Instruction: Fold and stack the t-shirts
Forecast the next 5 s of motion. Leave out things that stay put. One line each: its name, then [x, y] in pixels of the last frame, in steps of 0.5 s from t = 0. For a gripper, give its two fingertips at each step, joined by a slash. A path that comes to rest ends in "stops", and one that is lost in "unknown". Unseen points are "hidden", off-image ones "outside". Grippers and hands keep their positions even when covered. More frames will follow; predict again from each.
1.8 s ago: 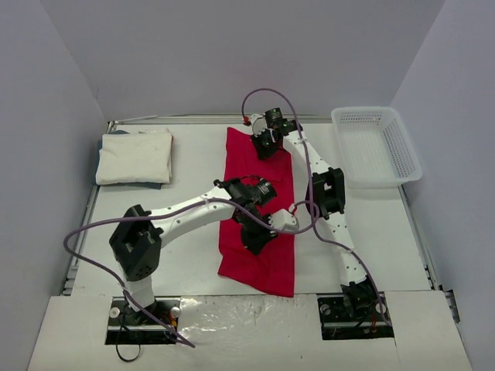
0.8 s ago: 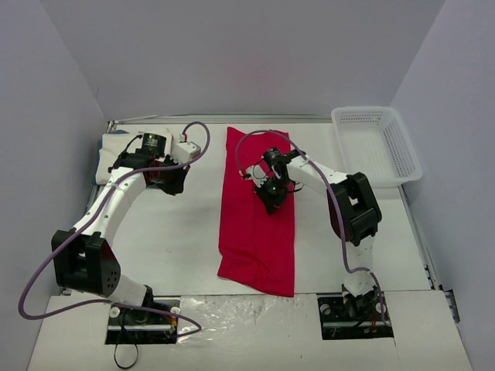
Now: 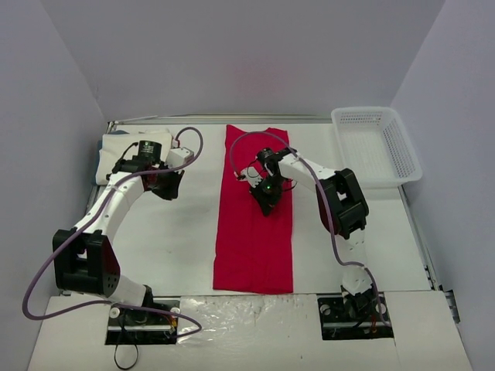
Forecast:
red t-shirt: [255, 212] [257, 196] [255, 185] stops
left gripper: [167, 199]/[171, 200] [167, 201]/[171, 201] [167, 200]/[171, 201] [165, 202]/[169, 202] [160, 208]/[164, 210] [159, 215]/[164, 217] [175, 228]/[180, 228] [199, 243]/[204, 242] [212, 253]/[221, 249] [217, 260]/[228, 256] [218, 259]/[227, 254]
right gripper: [265, 215]/[268, 215] [265, 196]/[268, 196] [260, 182]/[263, 182] [265, 180]/[269, 180] [288, 192]/[297, 190] [311, 207]/[324, 199] [320, 211]/[336, 203] [323, 210]/[340, 203] [326, 210]/[344, 204] stops

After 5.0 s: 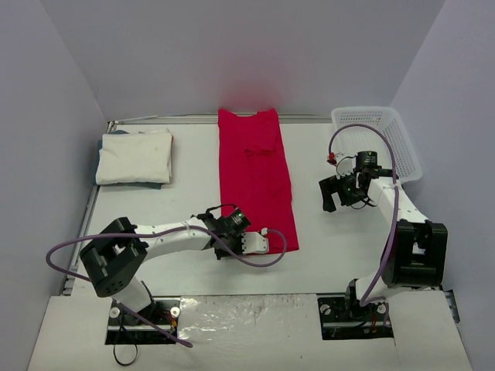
left gripper: [218, 259]/[227, 254] [218, 259]/[226, 254] [217, 248]/[224, 249] [220, 249]/[225, 249] [221, 247]/[225, 248] [221, 246]/[225, 246] [221, 247]/[225, 247] [219, 247]/[223, 247] [215, 248]/[219, 248] [210, 247]/[214, 247] [208, 240]/[212, 240]
right gripper: [329, 211]/[346, 205] [329, 210]/[346, 204] [304, 228]/[320, 215] [297, 239]/[312, 237] [289, 247]/[305, 249] [284, 256]/[300, 256] [286, 256]/[299, 255] [287, 246]/[295, 246] [288, 244]/[294, 244] [288, 242]/[293, 242] [290, 237]/[294, 236]

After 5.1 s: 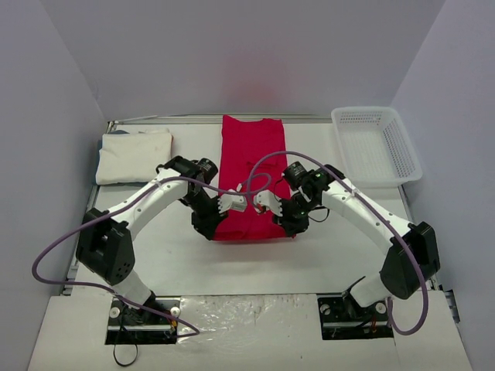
red t-shirt: [253, 180] [253, 175] [253, 172] [254, 169] stops
left gripper: [208, 239]/[212, 239] [211, 211]/[215, 211] [213, 193]/[217, 192] [213, 180]/[217, 179] [213, 172]/[217, 171] [215, 172]/[219, 171] [215, 168]/[220, 166] [210, 172]/[217, 167] [205, 194]/[212, 188] [214, 216]/[221, 210] [216, 217]/[224, 212]
right gripper: [291, 236]/[295, 235] [289, 214]/[293, 213] [287, 196]/[291, 195] [286, 182]/[290, 182] [285, 174]/[289, 174] [285, 173]/[288, 173] [286, 170]/[292, 170] [288, 172]/[297, 172] [292, 189]/[303, 188] [294, 202]/[306, 199] [296, 202]/[308, 199]

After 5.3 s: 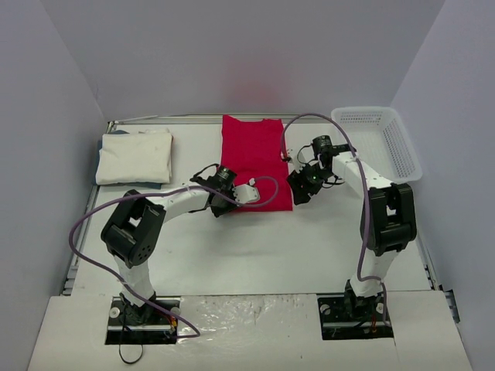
red t-shirt: [254, 165] [254, 166] [254, 167] [253, 171] [253, 172] stops
left gripper: [216, 217]/[224, 213] [217, 215]/[222, 213] [216, 215]/[221, 214] [219, 220]/[224, 218] [220, 222]/[225, 221] [220, 223]/[224, 222] [218, 224]/[223, 223] [217, 224]/[221, 223] stops
right gripper: [295, 204]/[308, 201] [295, 206]/[308, 202] [296, 207]/[309, 205] [289, 210]/[300, 211] [283, 210]/[294, 212] [289, 209]/[300, 210] [290, 218]/[302, 219] [286, 227]/[299, 226] [285, 223]/[297, 221] [287, 218]/[294, 217] [289, 215]/[294, 214]

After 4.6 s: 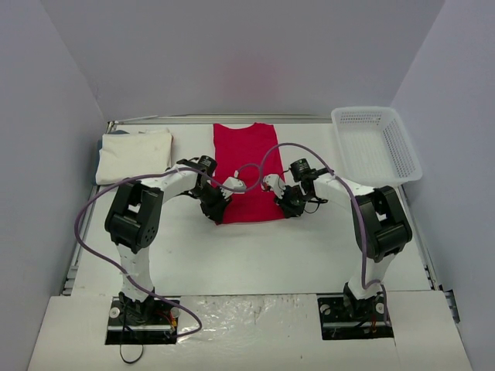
red t-shirt: [249, 174] [250, 175] [250, 183] [250, 196] [248, 197] [247, 192] [246, 190] [246, 187] stops
left gripper: [216, 224]/[220, 223] [214, 222]/[218, 221] [209, 221]/[213, 221] [206, 229]/[210, 229] [202, 214]/[206, 214] [202, 193]/[206, 192] [202, 178]/[206, 177] [207, 170]/[211, 169] [210, 163]/[216, 161] [195, 158]/[203, 157] [166, 167]/[174, 170]
right gripper: [287, 217]/[293, 216] [290, 215]/[294, 214] [292, 220]/[297, 219] [294, 224]/[298, 222] [290, 207]/[293, 206] [286, 184]/[290, 183] [283, 171]/[287, 170] [282, 165]/[286, 164] [280, 160]/[287, 159] [273, 163]/[284, 164] [244, 180]/[259, 184]

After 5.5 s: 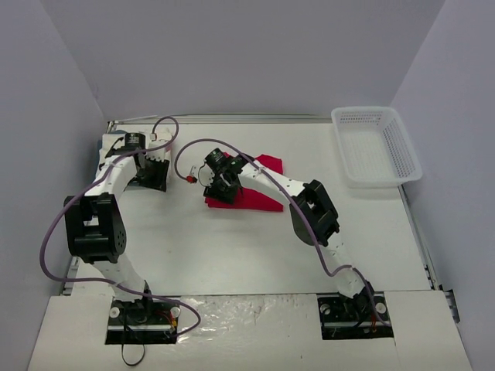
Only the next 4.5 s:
red t-shirt: [246, 183] [245, 183] [245, 183] [247, 184] [247, 185] [246, 185] [246, 186] [242, 182] [223, 166] [203, 159]
left gripper: [156, 188]/[165, 191] [158, 189]/[166, 191] [158, 189]/[166, 191] [176, 173]/[177, 185] [195, 167]/[192, 186] [207, 174]/[204, 191] [212, 181]/[209, 193] [210, 181]/[208, 186] [196, 161]/[198, 162] [180, 149]/[184, 149]
right gripper: [207, 196]/[230, 203] [197, 201]/[224, 209] [194, 202]/[221, 210] [200, 202]/[226, 208] [203, 202]/[228, 206] [202, 203]/[227, 206] [211, 211]/[236, 213] [243, 230]/[268, 229] [279, 230]/[297, 216] [291, 235]/[306, 216]

